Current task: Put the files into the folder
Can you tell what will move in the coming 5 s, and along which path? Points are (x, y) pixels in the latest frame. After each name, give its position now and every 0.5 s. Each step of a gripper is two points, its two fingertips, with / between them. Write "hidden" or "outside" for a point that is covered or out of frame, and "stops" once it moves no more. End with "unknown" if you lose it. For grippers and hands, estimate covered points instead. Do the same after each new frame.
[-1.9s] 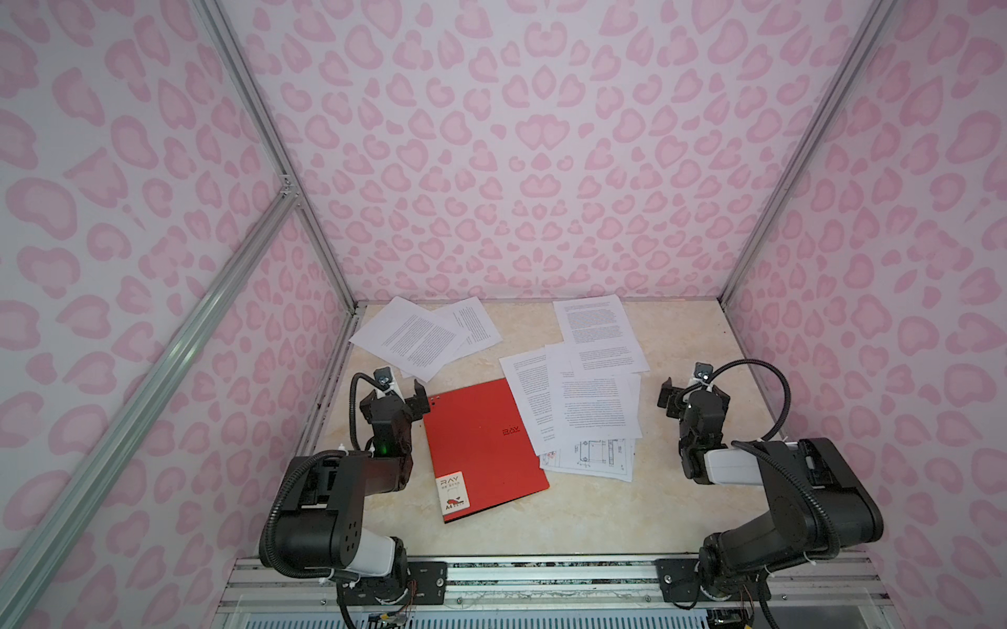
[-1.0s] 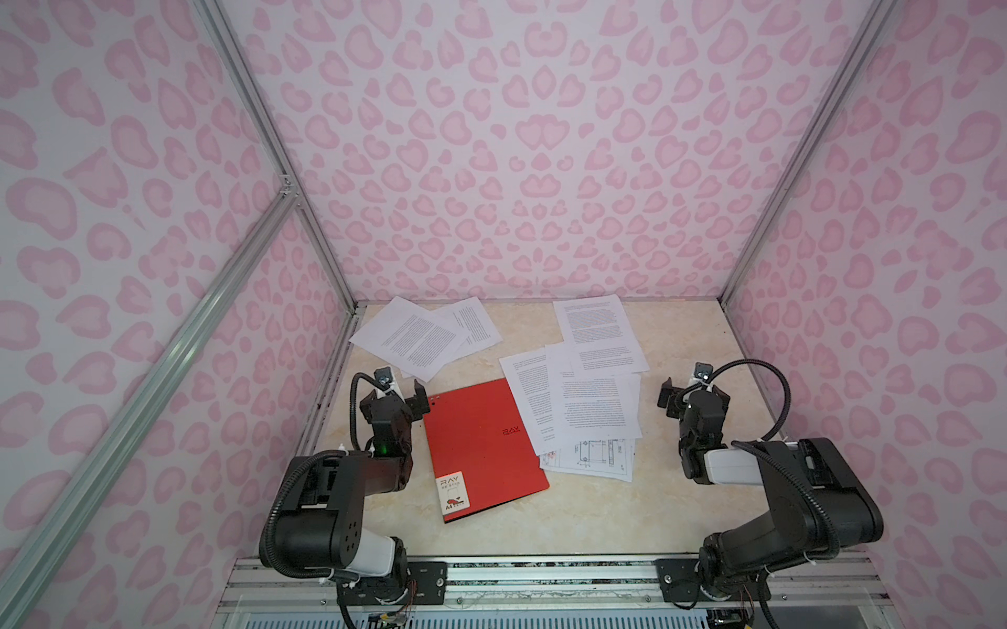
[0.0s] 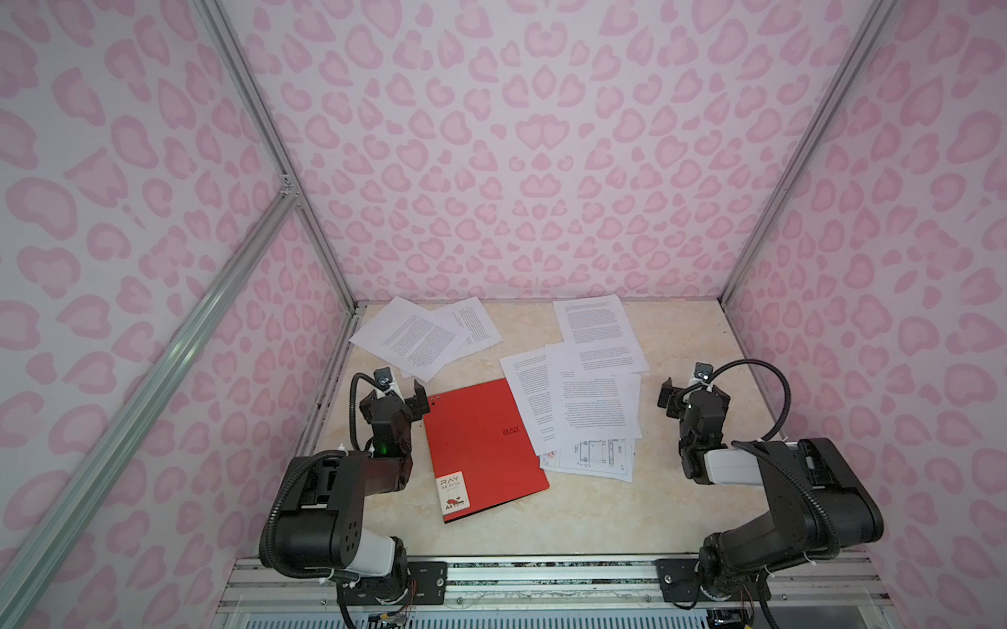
white printed text sheet: (551, 396) (551, 396) (551, 396) (551, 396) (560, 390) (588, 376) stops
white printed text sheet: (593, 390) (593, 390) (593, 390) (594, 390) (600, 387) (628, 379) stops
white sheet with diagrams: (592, 423) (592, 423) (592, 423) (592, 422) (597, 417) (626, 403) stops
robot's left gripper: (376, 390)/(415, 381) (378, 364)/(417, 348) (395, 408)/(430, 389) (404, 436)/(436, 412) (411, 440)/(440, 418) (428, 434)/(453, 418) (430, 434)/(452, 419) (433, 428)/(454, 414) stops
robot's right gripper: (671, 380)/(712, 388) (671, 380)/(712, 388) (703, 351)/(741, 374) (554, 398)/(585, 396) (531, 411)/(559, 412) (544, 399)/(575, 401) (516, 417)/(546, 415) (502, 412)/(530, 414) (503, 408)/(528, 417) (507, 399)/(533, 408) (504, 413)/(532, 421)

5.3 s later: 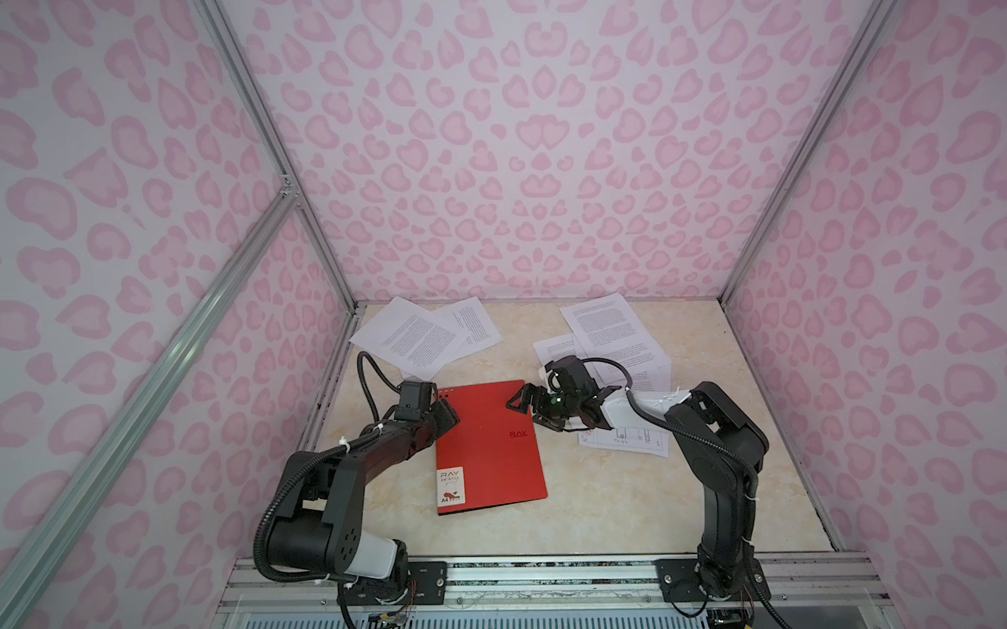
red folder with black interior: (489, 445) (486, 440) (493, 442) (499, 435) (500, 433) (486, 432) (451, 439) (451, 446) (460, 443) (489, 437) (489, 437)
robot's left gripper: (437, 427)/(456, 412) (435, 426)/(454, 411) (441, 425)/(460, 410) (451, 421)/(468, 404) (457, 406)/(481, 383) (373, 350)/(406, 320) (353, 365)/(383, 331) (408, 456)/(435, 425) (434, 454)/(464, 431) (468, 457)/(500, 436) (451, 421)/(480, 398)
robot's right gripper: (506, 405)/(530, 419) (500, 396)/(526, 409) (502, 406)/(533, 414) (502, 392)/(521, 406) (507, 394)/(525, 408) (438, 379)/(461, 387) (426, 386)/(452, 391) (518, 449)/(519, 449) (550, 434)/(551, 435) (570, 411)/(572, 411) (500, 446)/(511, 446)

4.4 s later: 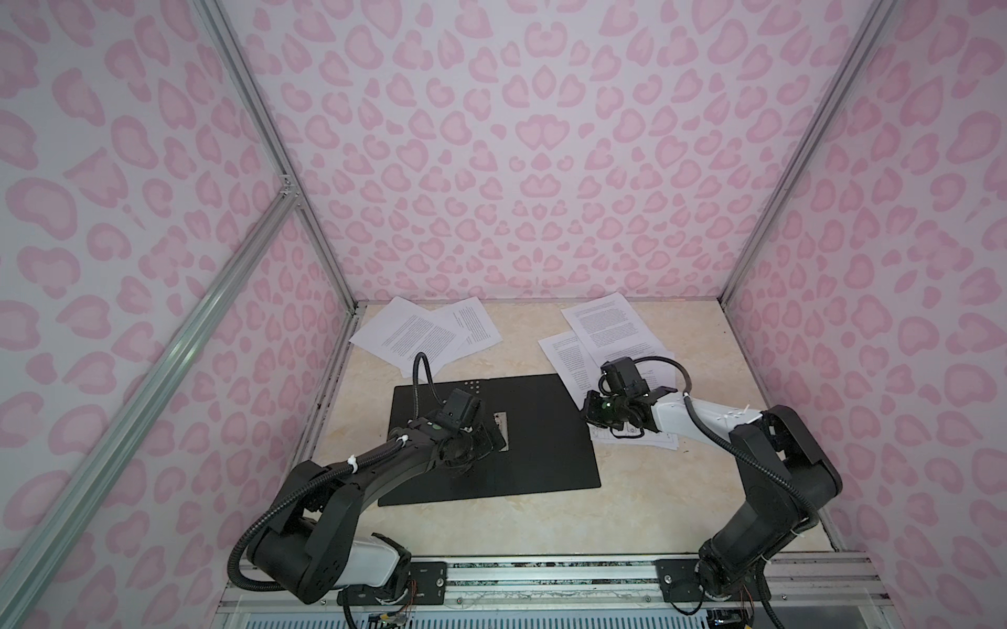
robot's left gripper: (472, 459)/(503, 439) (453, 419)/(482, 395) (451, 436)/(478, 412) (450, 439)/(477, 414) (451, 437)/(476, 412) (450, 437)/(476, 412) (450, 437)/(476, 412) (450, 437)/(476, 412) (436, 437)/(461, 411) (445, 411)/(475, 391) (476, 421)/(509, 408)
robot's right gripper: (579, 414)/(580, 415) (505, 443)/(517, 442) (494, 446)/(502, 446) (495, 445)/(500, 445) (500, 446)/(501, 446) (501, 441)/(501, 441) (486, 433)/(494, 435) (494, 451)/(502, 452) (575, 410)/(589, 416) (641, 349)/(668, 362) (609, 354)/(634, 360)

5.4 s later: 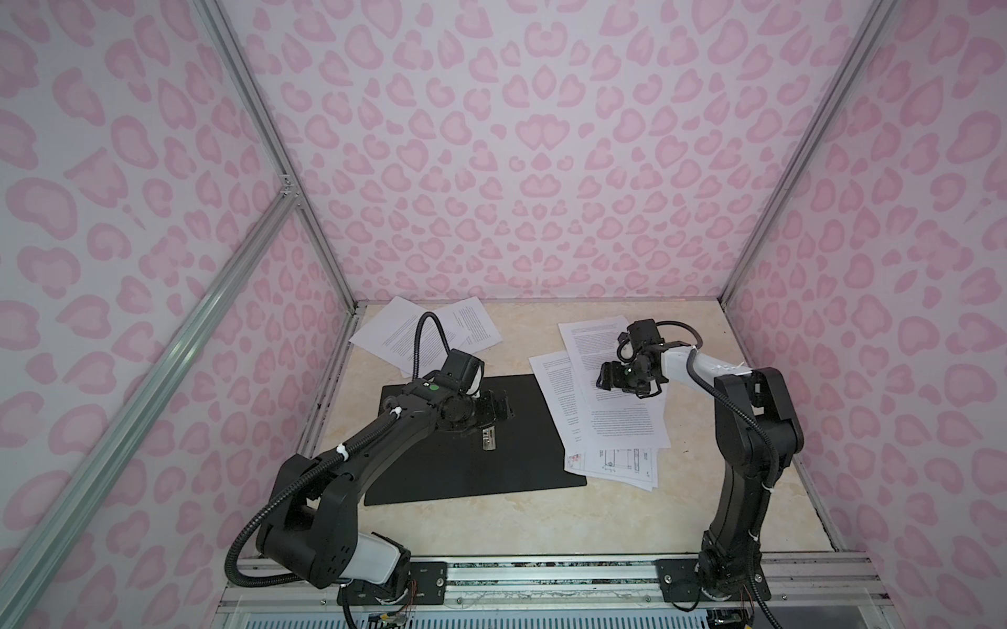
white printed text sheet: (582, 399) (580, 402) (578, 400) (572, 393) (570, 392) (572, 391) (574, 389) (570, 380) (562, 376) (540, 371) (533, 360)
white printed text sheet: (620, 401) (616, 404) (614, 401) (607, 396) (606, 395) (606, 395) (607, 395) (624, 394) (642, 396) stops
white printed text sheet: (601, 359) (599, 361) (597, 359) (593, 356) (592, 355) (595, 354) (599, 354) (618, 353) (636, 355) stops
white sheet with diagrams: (614, 429) (610, 434) (608, 431) (603, 426) (603, 425) (603, 425) (604, 425) (621, 423) (640, 425) stops
robot's left gripper: (480, 425)/(514, 412) (521, 420)/(553, 408) (539, 408)/(564, 395) (544, 400)/(559, 392) (542, 394)/(556, 384) (547, 387)/(554, 381) (546, 389)/(548, 387) (550, 375)/(551, 374) (543, 359)/(544, 359) (527, 349)/(527, 348) (523, 338)/(523, 338)
robot's right gripper: (597, 384)/(622, 388) (600, 393)/(624, 401) (596, 401)/(617, 410) (594, 396)/(612, 405) (596, 396)/(613, 405) (595, 395)/(612, 405) (597, 395)/(613, 405) (621, 390)/(635, 405) (616, 381)/(637, 397) (579, 380)/(592, 398) (552, 365)/(552, 387)

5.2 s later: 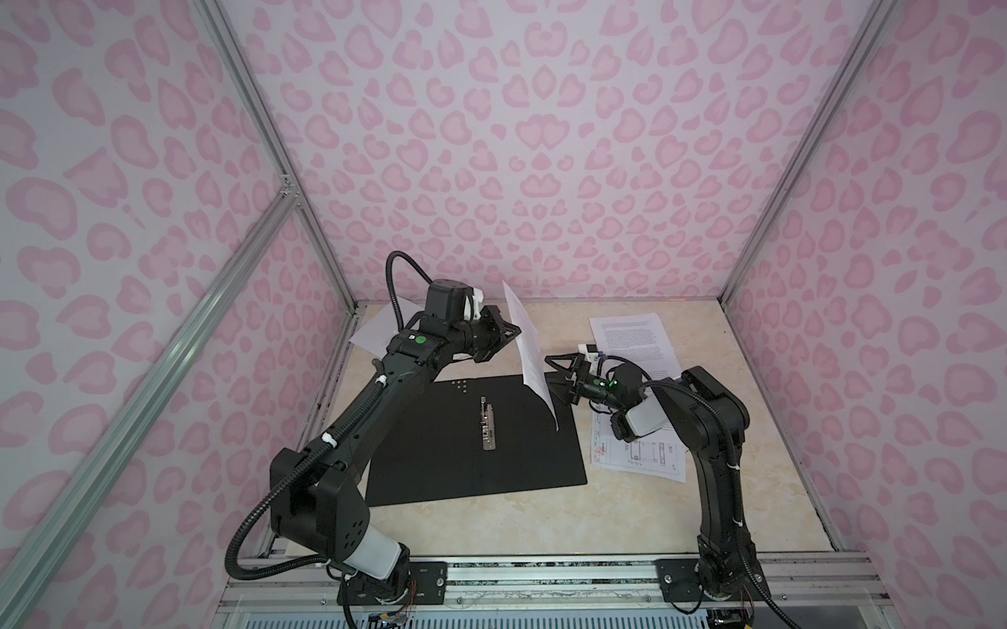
white printed text sheet: (530, 355) (529, 365) (524, 370) (519, 377) (515, 380) (524, 386) (540, 415) (538, 426) stops
robot's left gripper: (520, 329)/(520, 329) (499, 340)/(500, 340) (491, 350)/(491, 350) (491, 354)/(491, 354) (486, 356)/(487, 356) (438, 378)/(466, 356) (427, 429)/(457, 404) (426, 439)/(454, 413) stops
robot's right gripper: (546, 358)/(543, 380) (545, 344)/(539, 361) (536, 355)/(532, 366) (531, 364)/(529, 375) (530, 368)/(529, 375) (541, 368)/(541, 369) (560, 396)/(560, 396) (557, 412)/(558, 412) (551, 409)/(552, 409) stops

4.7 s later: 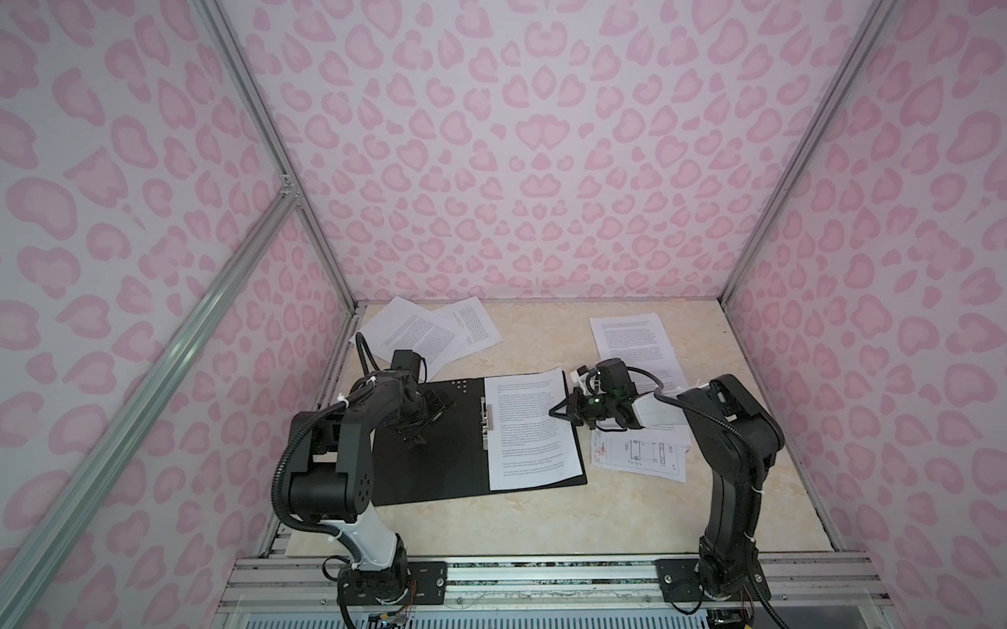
robot's left gripper: (425, 441)/(453, 414) (425, 440)/(453, 413) (426, 435)/(453, 408) (428, 437)/(454, 410) (428, 439)/(454, 411) (428, 440)/(453, 412) (428, 441)/(453, 412) (428, 441)/(453, 412) (428, 441)/(453, 412) (429, 414)/(454, 385) (526, 381)/(559, 369)
robot's right gripper: (549, 412)/(550, 413) (545, 405)/(556, 415) (551, 400)/(576, 414) (547, 408)/(573, 418) (549, 419)/(578, 426) (544, 426)/(574, 433) (542, 428)/(575, 433) (542, 430)/(576, 435) (540, 431)/(573, 436) (590, 382)/(622, 396) (651, 360)/(679, 378)

